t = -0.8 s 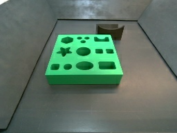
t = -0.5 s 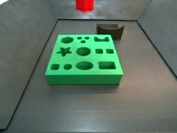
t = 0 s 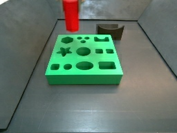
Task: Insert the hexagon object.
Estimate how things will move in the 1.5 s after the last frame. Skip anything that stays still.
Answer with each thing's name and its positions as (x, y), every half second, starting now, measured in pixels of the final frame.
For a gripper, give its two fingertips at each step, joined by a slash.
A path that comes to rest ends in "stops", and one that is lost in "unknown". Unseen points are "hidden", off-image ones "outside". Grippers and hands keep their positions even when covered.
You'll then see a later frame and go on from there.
red hexagonal peg: (71, 14) (68, 20) (66, 26) (63, 31)
robot gripper: (63, 11)/(79, 11) (60, 18)/(76, 18) (58, 24)/(73, 24) (55, 31)/(69, 30)

